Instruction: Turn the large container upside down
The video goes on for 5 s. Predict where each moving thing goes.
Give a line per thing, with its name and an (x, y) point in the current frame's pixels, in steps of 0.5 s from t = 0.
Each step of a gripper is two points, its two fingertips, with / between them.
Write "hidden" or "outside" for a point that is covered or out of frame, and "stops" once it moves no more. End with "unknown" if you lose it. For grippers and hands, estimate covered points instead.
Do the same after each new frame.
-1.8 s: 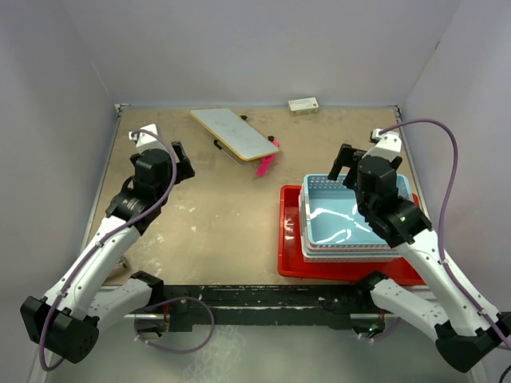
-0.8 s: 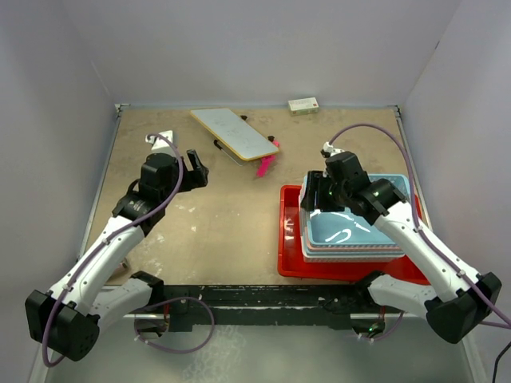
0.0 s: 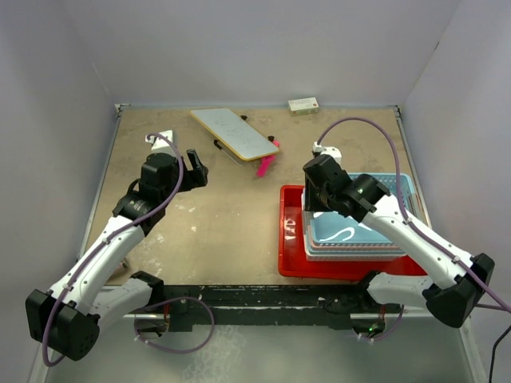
light blue perforated basket: (363, 211) (365, 203) (361, 147) (338, 99) (323, 109) (309, 119) (308, 120) (326, 121) (330, 138) (330, 145) (330, 145)
robot's right gripper: (308, 202)/(319, 202) (313, 198)/(314, 198) (316, 134)/(318, 134) (296, 90)/(298, 90) (292, 107)/(292, 107) (311, 96)/(311, 96) (326, 100)/(325, 101) (357, 112)/(362, 128) (387, 121)/(404, 139) (311, 116)/(335, 120) (277, 168)/(299, 167)

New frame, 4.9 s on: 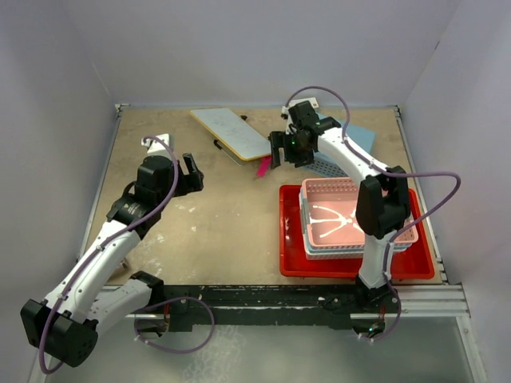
light blue perforated basket: (330, 145) (338, 138) (339, 134) (342, 133) (362, 133) (374, 134) stops
pink perforated basket: (358, 215) (358, 215) (358, 215) (358, 215) (358, 215) (358, 215) (358, 215) (360, 214) (351, 190) (294, 156) (202, 192)
robot's left gripper: (177, 178)/(201, 174) (177, 179)/(202, 175) (177, 180)/(201, 176) (178, 180)/(202, 177) (176, 178)/(200, 174) (177, 179)/(202, 175) (183, 176)/(207, 172) (187, 172)/(210, 168) (181, 167)/(205, 162) (138, 147)/(165, 133) (87, 160)/(111, 137)
robot's right gripper: (273, 167)/(295, 166) (325, 157)/(348, 162) (314, 139)/(337, 144) (265, 138)/(287, 139) (302, 144)/(323, 149) (307, 131)/(331, 135) (297, 197)/(322, 196) (303, 205)/(307, 205) (311, 171)/(312, 171) (261, 129)/(262, 129) (188, 194)/(188, 194)

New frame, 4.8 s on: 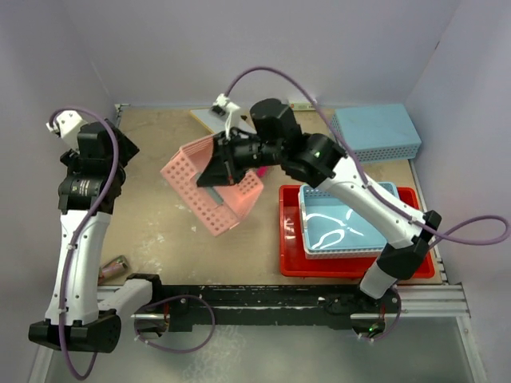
pink perforated basket: (213, 183) (178, 214) (197, 219) (216, 217) (216, 236) (219, 237) (218, 236) (213, 229) (193, 213) (192, 212) (181, 197)
robot's left gripper: (99, 164)/(122, 144) (55, 133)/(78, 104) (64, 132)/(91, 107) (78, 139)/(106, 117) (95, 147)/(123, 129) (174, 185)/(200, 183) (236, 240)/(261, 258) (216, 234)/(242, 247) (180, 218)/(208, 215) (220, 231)/(247, 238) (174, 222)/(198, 213)
robot's right gripper: (199, 180)/(200, 179) (174, 203)/(174, 202) (199, 196)/(199, 196) (241, 178)/(245, 182) (248, 198)/(263, 204) (269, 191)/(292, 189) (293, 183)/(322, 180) (299, 181)/(329, 178) stops

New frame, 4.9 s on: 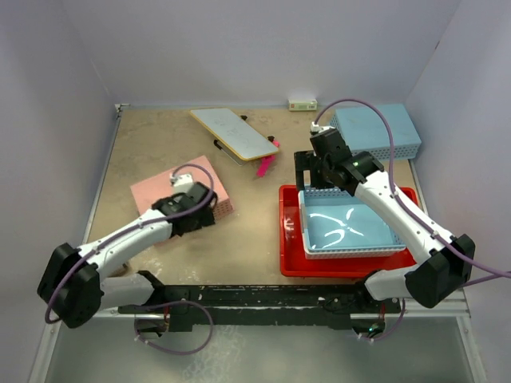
pink perforated basket: (182, 199) (175, 187) (163, 171) (147, 149) (144, 147) (146, 146) (147, 145) (155, 136) (162, 131) (161, 129) (152, 125)
robot's left gripper: (181, 226)/(206, 220) (167, 203)/(189, 191) (172, 206)/(192, 193) (146, 175)/(164, 162) (149, 173)/(169, 164) (119, 174)/(137, 159) (111, 171)/(124, 150) (133, 153)/(147, 137) (148, 134)/(171, 124) (169, 175)/(190, 167) (134, 156)/(152, 144)
robot's right gripper: (300, 184)/(330, 181) (301, 186)/(331, 183) (300, 187)/(330, 184) (303, 190)/(332, 187) (304, 191)/(333, 187) (302, 190)/(332, 187) (307, 190)/(337, 187) (309, 192)/(340, 189) (310, 195)/(340, 192) (307, 194)/(337, 191) (311, 197)/(341, 194)

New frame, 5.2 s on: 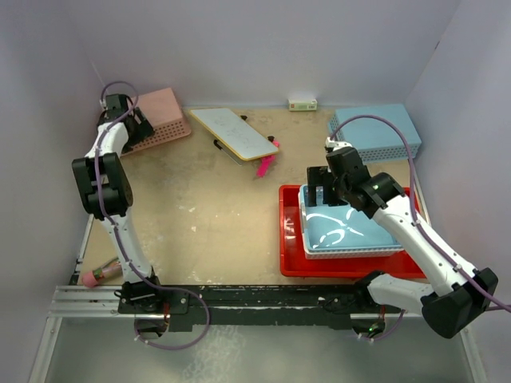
light blue perforated basket: (354, 219) (355, 218) (353, 204) (320, 151) (239, 174) (180, 196) (187, 211) (211, 215) (213, 225) (218, 229) (219, 229)
robot's left gripper: (132, 148)/(151, 136) (156, 129)/(180, 119) (159, 160)/(184, 152) (141, 150)/(168, 138) (87, 123)/(114, 100) (77, 122)/(103, 96) (78, 121)/(104, 96) (91, 124)/(118, 101) (134, 147)/(162, 136) (172, 169)/(202, 170) (230, 224)/(253, 242)
robot's right gripper: (310, 198)/(341, 196) (296, 215)/(316, 213) (311, 197)/(312, 197) (285, 141)/(286, 141) (211, 178)/(211, 178) (178, 186)/(178, 186) (200, 188)/(200, 188) (238, 193)/(239, 200) (243, 193)/(260, 200) (269, 202)/(294, 203) (329, 165)/(361, 173)

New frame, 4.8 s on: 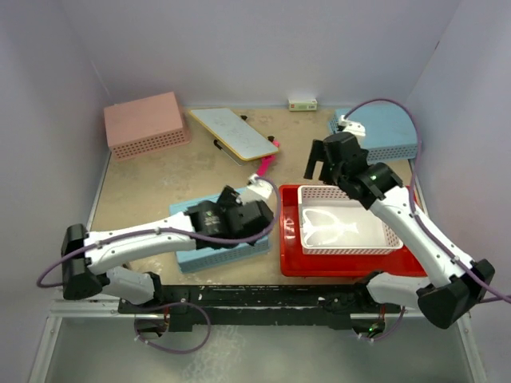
light blue perforated basket: (219, 229) (218, 229) (154, 213) (133, 211) (130, 210) (122, 209) stops
white perforated basket: (349, 220) (349, 220) (349, 220) (349, 220) (349, 220) (349, 220) (351, 220) (342, 196) (269, 178) (222, 207) (210, 219)
large red tray: (354, 231) (354, 231) (354, 231) (354, 231) (354, 231) (354, 231) (354, 231) (350, 221) (349, 213) stops
robot's left gripper: (225, 211)/(251, 226) (225, 232)/(246, 249) (157, 204)/(182, 203) (168, 197)/(195, 192) (164, 211)/(187, 201) (152, 210)/(173, 198) (184, 186)/(208, 179) (181, 177)/(205, 170) (166, 156)/(191, 146) (146, 147)/(169, 132) (134, 147)/(158, 131)
robot's right gripper: (310, 169)/(341, 174) (339, 163)/(372, 172) (337, 166)/(370, 175) (336, 170)/(368, 178) (332, 171)/(363, 179) (315, 188)/(341, 189) (300, 220)/(311, 220) (303, 190)/(304, 190) (264, 183)/(265, 182) (230, 210)/(230, 210) (218, 208)/(217, 208)

